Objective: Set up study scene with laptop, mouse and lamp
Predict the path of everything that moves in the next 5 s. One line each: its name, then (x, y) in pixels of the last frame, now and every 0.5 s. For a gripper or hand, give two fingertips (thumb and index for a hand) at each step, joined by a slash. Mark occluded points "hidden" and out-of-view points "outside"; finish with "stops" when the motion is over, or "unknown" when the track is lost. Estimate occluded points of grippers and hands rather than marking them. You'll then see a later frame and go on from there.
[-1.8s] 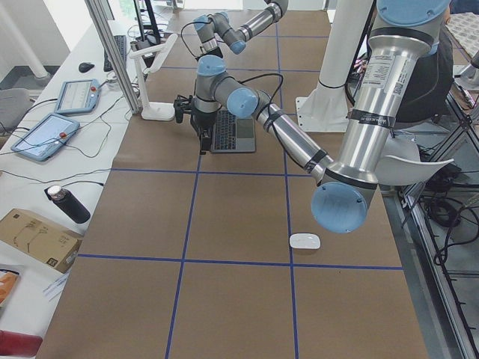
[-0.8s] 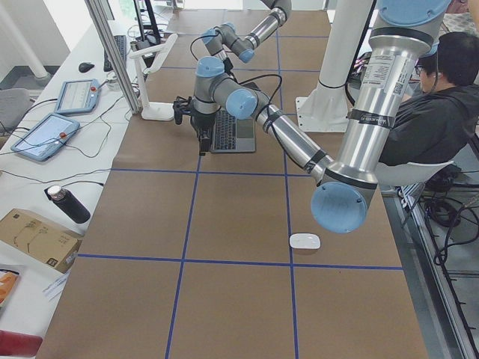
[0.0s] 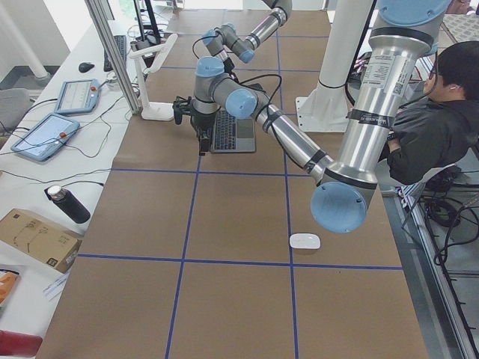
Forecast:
robot's left gripper: (202, 155)/(200, 138) (202, 156)/(200, 139) (202, 156)/(200, 140) (202, 157)/(199, 140) (201, 157)/(199, 141) (201, 157)/(199, 141) (201, 158)/(199, 141) (202, 167)/(203, 150) (209, 196)/(213, 178) (236, 235)/(238, 214) (251, 260)/(250, 236)
robot's right gripper: (242, 93)/(242, 93) (239, 92)/(239, 92) (238, 93)/(238, 93) (237, 94)/(237, 94) (236, 93)/(235, 91) (231, 89)/(230, 86) (224, 84)/(222, 80) (208, 64)/(209, 60) (203, 47)/(205, 42) (205, 35)/(205, 29) (209, 32)/(209, 26)

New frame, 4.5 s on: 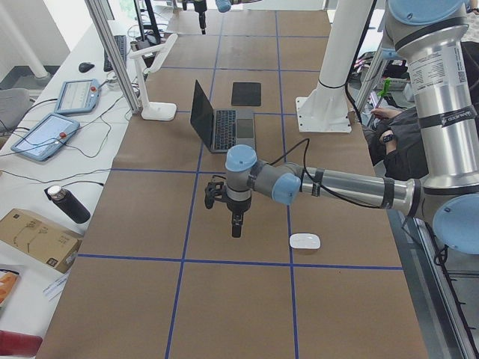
robot's left gripper: (237, 237)/(239, 216) (252, 260)/(251, 237) (263, 251)/(260, 229) (276, 249)/(272, 228) (286, 251)/(283, 229) (294, 249)/(291, 228) (303, 247)/(299, 226) (306, 249)/(302, 228) stops

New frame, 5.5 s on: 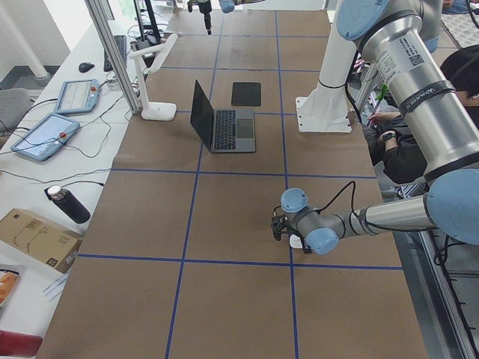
white computer mouse: (305, 241) (303, 234) (300, 226) (287, 205) (274, 184) (262, 156) (258, 131) (255, 116) (251, 101) (248, 89) (245, 88)
robot's left gripper: (308, 250)/(305, 233) (308, 247)/(305, 233) (303, 234)/(302, 220) (295, 218)/(294, 204) (278, 194)/(277, 181) (265, 163)/(263, 152) (262, 136)/(260, 126) (261, 116)/(259, 107) (253, 102)/(251, 94) (251, 94)/(249, 86) (247, 94)/(246, 86)

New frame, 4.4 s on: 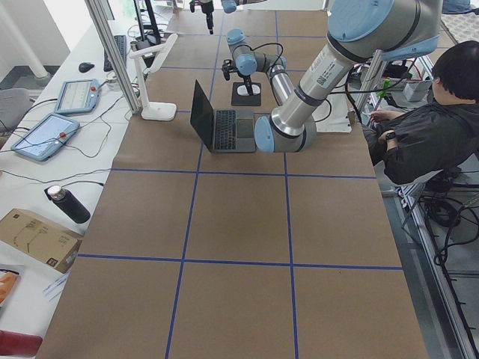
hand on the right: (374, 111)/(370, 115) (374, 107)/(366, 112) (374, 102)/(367, 107) (375, 97)/(369, 101) (375, 94)/(370, 97) (374, 95)/(369, 98) (375, 96)/(370, 99) (377, 97)/(373, 100) outside outside outside
robot's left gripper: (252, 96)/(250, 88) (248, 93)/(246, 85) (245, 96)/(244, 88) (246, 96)/(246, 88) (247, 98)/(247, 90) (247, 98)/(246, 86) (246, 96)/(245, 84) (240, 107)/(239, 93) (235, 122)/(235, 108) (224, 160)/(226, 143) (197, 215)/(202, 194)
robot's right gripper: (213, 35)/(213, 28) (213, 35)/(213, 28) (212, 35)/(213, 28) (212, 35)/(213, 28) (212, 35)/(213, 28) (212, 35)/(212, 28) (212, 34)/(212, 27) (212, 32)/(212, 25) (214, 31)/(215, 24) (213, 30)/(214, 22) (215, 24)/(216, 17)

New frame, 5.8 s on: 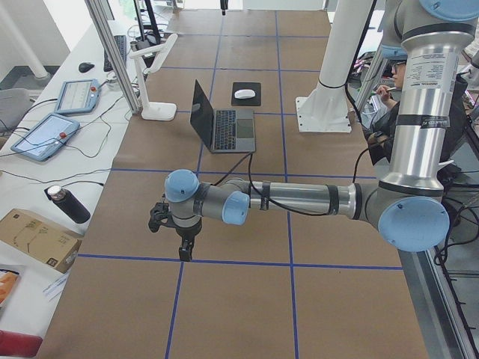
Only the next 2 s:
robot's left gripper: (189, 257)/(196, 233) (190, 265)/(196, 240) (193, 273)/(196, 246) stops
robot's right gripper: (225, 16)/(227, 10) (230, 10)/(234, 5) stops

